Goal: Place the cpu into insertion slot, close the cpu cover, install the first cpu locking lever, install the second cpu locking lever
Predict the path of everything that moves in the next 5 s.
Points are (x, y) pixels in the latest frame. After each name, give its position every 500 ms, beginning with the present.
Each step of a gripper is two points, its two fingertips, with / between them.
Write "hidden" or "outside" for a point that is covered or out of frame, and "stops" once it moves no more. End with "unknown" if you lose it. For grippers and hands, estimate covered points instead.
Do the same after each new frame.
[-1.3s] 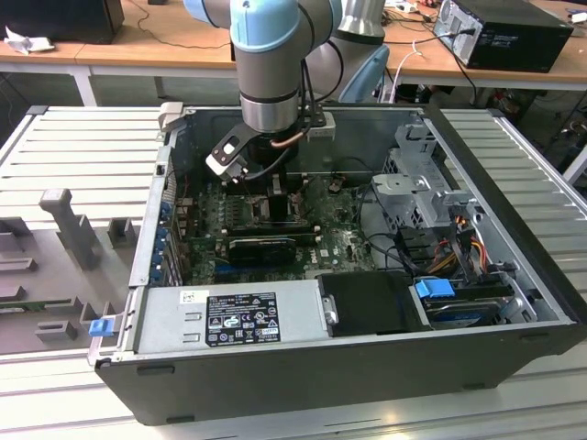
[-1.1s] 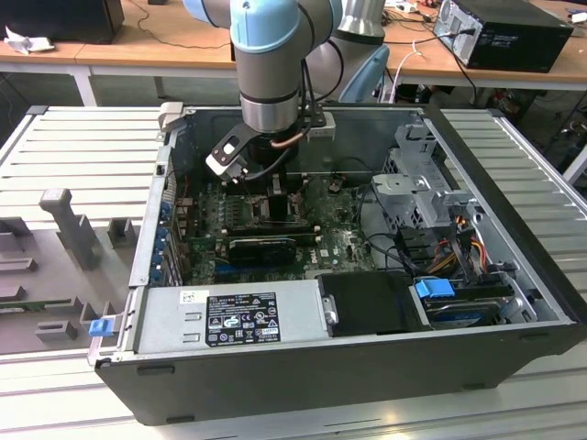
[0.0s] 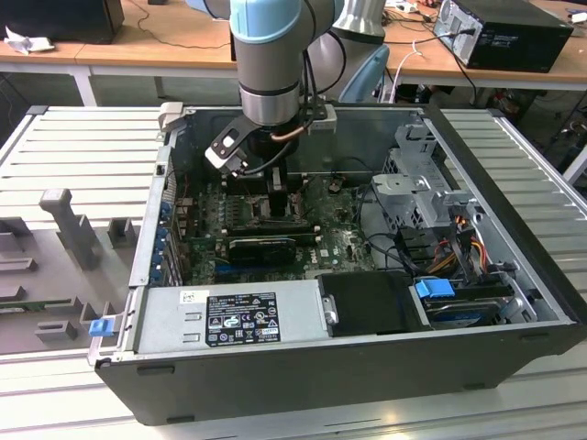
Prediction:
gripper: (279, 219)/(276, 196) (278, 213)/(277, 203) (278, 206)/(278, 206) (278, 204)/(278, 204) (278, 203)/(278, 203) (283, 203)/(283, 202) (283, 201)/(283, 201) (284, 189)/(284, 189) (287, 187)/(287, 187) (289, 181)/(289, 181) (295, 181)/(295, 180)

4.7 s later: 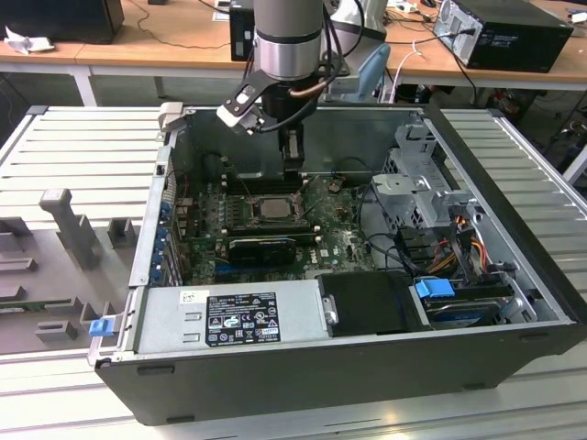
metal CPU socket cover: (313, 196) (313, 196) (313, 196) (313, 196) (313, 196) (312, 196) (310, 195) (307, 194) (304, 194) (302, 193) (299, 193)
gripper: (291, 181)/(291, 181) (295, 179)/(295, 179) (307, 178)/(307, 178) (324, 179)/(324, 179) (335, 184)/(335, 184) (329, 188)/(329, 188) (327, 188)/(327, 188) (325, 188)/(325, 188) (321, 189)/(321, 188) (318, 189)/(318, 188) (315, 189)/(315, 189)

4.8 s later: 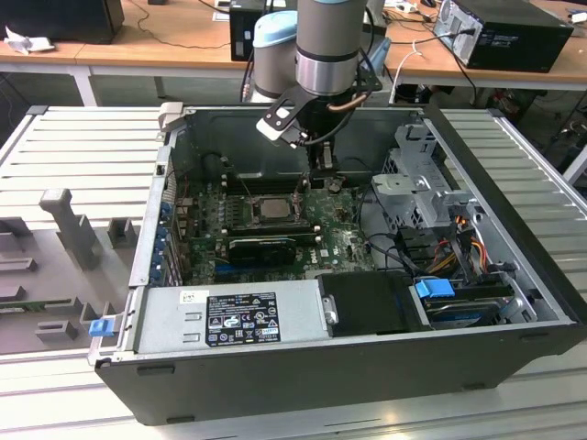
metal CPU socket cover: (300, 193) (298, 193) (294, 195) (287, 199) (281, 204) (276, 207) stops
gripper: (316, 189)/(316, 188) (313, 189)/(313, 189) (311, 189)/(311, 189) (306, 189)/(306, 189) (295, 189)/(295, 189) (289, 195)/(289, 194) (286, 199)/(286, 199) (283, 204)/(283, 204) (278, 206)/(278, 205) (270, 208)/(270, 207) (267, 210)/(267, 209)

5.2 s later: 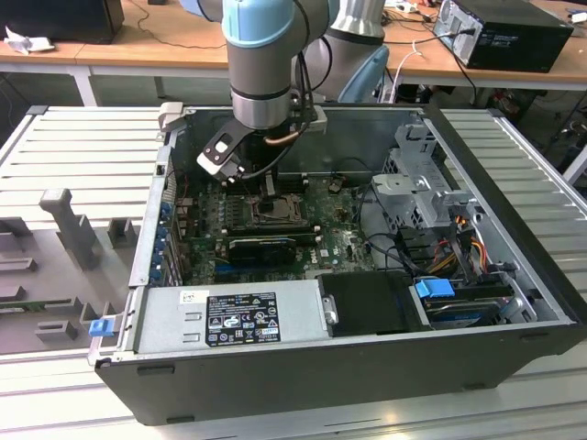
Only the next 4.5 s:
gripper: (266, 211)/(266, 211) (268, 211)/(268, 210) (271, 208)/(271, 208) (275, 208)/(275, 208) (277, 208)/(277, 208) (277, 206)/(277, 206) (277, 205)/(277, 205) (277, 205)/(277, 205) (277, 202)/(277, 202) (277, 199)/(277, 199)

